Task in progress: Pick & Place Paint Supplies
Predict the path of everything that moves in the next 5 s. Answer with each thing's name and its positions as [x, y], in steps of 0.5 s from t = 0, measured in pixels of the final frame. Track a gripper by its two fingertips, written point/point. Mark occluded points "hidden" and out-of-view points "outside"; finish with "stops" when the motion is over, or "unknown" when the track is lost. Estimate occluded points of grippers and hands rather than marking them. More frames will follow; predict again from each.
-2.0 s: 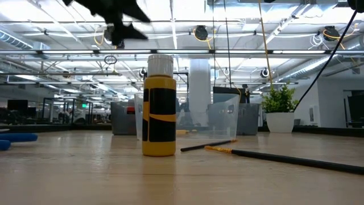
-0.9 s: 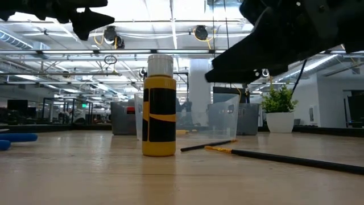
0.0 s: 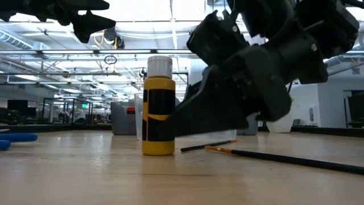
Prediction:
yellow paint bottle: [159, 108] [158, 108] [157, 89] [160, 93] [160, 95] [159, 92] [155, 83] [131, 37] [131, 47] [132, 89] [132, 105]
robot's left gripper: [117, 22]/[109, 5] [117, 23]/[110, 4] [124, 42]/[119, 19] [151, 53]/[145, 33] [166, 78]/[160, 64] [169, 75]/[162, 64] [163, 58]/[158, 50] [133, 17]/[129, 10] [133, 33]/[134, 30] [130, 84]/[133, 81] [129, 96]/[132, 95]
robot's right gripper: [153, 129]/[155, 126] [150, 119]/[150, 117] [146, 93]/[147, 94] [152, 104]/[153, 105] [153, 105]/[153, 105] [153, 105]/[153, 105] [150, 98]/[151, 99] [166, 72]/[165, 79] [197, 31]/[192, 47] [200, 38]/[194, 53] [198, 39]/[193, 53]

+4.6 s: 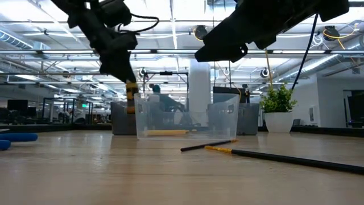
yellow paint bottle: [133, 95] [132, 106] [131, 115] stops
green-handled scissors: [2, 130] [2, 130] [2, 130] [2, 130] [2, 130] [2, 130] [3, 130] [2, 130] [5, 123] [43, 45] [116, 17]
robot's left gripper: [132, 85]/[135, 82] [129, 97]/[132, 96] [127, 104]/[132, 102] [124, 88]/[133, 81] [83, 63]/[85, 52] outside outside outside outside/[0, 135] [113, 25]/[113, 24] outside
robot's right gripper: [200, 39]/[194, 53] [198, 39]/[193, 53] [198, 39]/[193, 53] [199, 41]/[194, 55] [200, 43]/[195, 57] [199, 38]/[194, 53] [195, 29]/[190, 45] [195, 30]/[190, 45] [195, 29]/[190, 45] [193, 26]/[190, 44] outside/[166, 13]

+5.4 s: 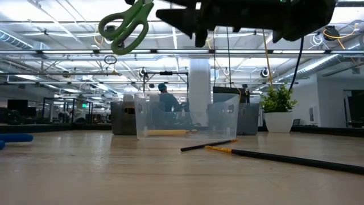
green-handled scissors: [132, 18] [131, 18] [140, 27] [189, 58] [194, 70] [200, 81] [201, 77] [212, 79] [222, 91] [209, 121] [212, 126]
clear plastic bin: [187, 116] [187, 116] [188, 116] [190, 117] [186, 117] [183, 117] [195, 117] [203, 117] [208, 117] stops
robot's right gripper: outside/[155, 12] outside/[140, 7] outside/[137, 0] [189, 50]/[189, 50] [187, 39]/[188, 39] [193, 72]/[193, 72] [192, 65]/[192, 66] [201, 67]/[201, 67] [212, 81]/[211, 81] [201, 69]/[200, 72] [196, 60]/[196, 65]

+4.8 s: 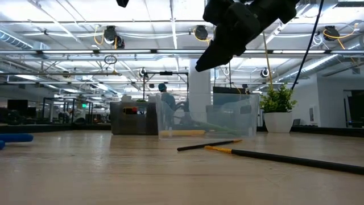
blue-handled scissors: [10, 140] [10, 140] [10, 140] [11, 140] [23, 115] [38, 84] [81, 48] [131, 10] [137, 3] [131, 3] [136, 1]
robot's left gripper: outside [74, 52]/[70, 48] [24, 117]/[3, 114] [11, 152]/outside [5, 157]/outside [58, 100]/[55, 99] outside outside outside outside outside
robot's right gripper: [196, 62]/[195, 66] [201, 51]/[199, 57] [198, 39]/[195, 46] [198, 39]/[195, 46] [198, 39]/[196, 46] [198, 38]/[195, 45] [190, 25]/[187, 33] outside outside outside outside

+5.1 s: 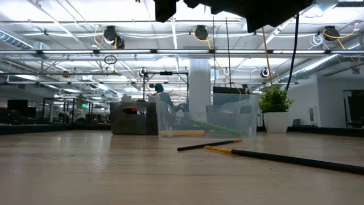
blue-handled scissors: [138, 0] hidden [144, 5] [184, 24] [199, 74] [193, 114] [191, 116] stops
robot's left gripper: outside outside outside outside outside [145, 3]/outside [161, 30]/[155, 9] [184, 103]/[185, 100] [211, 136]/[204, 145] [211, 145]/[203, 154] [205, 152]/[199, 158]
robot's right gripper: outside outside outside [191, 47]/[191, 47] [219, 100]/[219, 100] [223, 103]/[222, 103] [218, 49]/[216, 52] [221, 70]/[218, 73] [215, 55]/[213, 59] [219, 59]/[216, 63] [219, 60]/[216, 63]

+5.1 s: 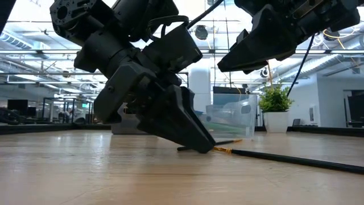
large black paintbrush: [287, 159] [287, 160] [245, 119] [158, 78] [79, 124] [24, 142] [7, 141] [5, 140] [2, 139] [4, 140] [7, 142]
robot's left gripper: [205, 153]/[199, 158] [190, 166]/[190, 166] [191, 90]/[191, 90] outside [152, 40]/[151, 40] [67, 105]/[46, 103] outside outside outside [15, 144]/outside [42, 127]/[23, 131]
robot's right gripper: [219, 60]/[216, 63] [219, 60]/[216, 63] outside outside outside/[192, 5] outside/[192, 5] outside/[192, 5] outside/[193, 8] stops

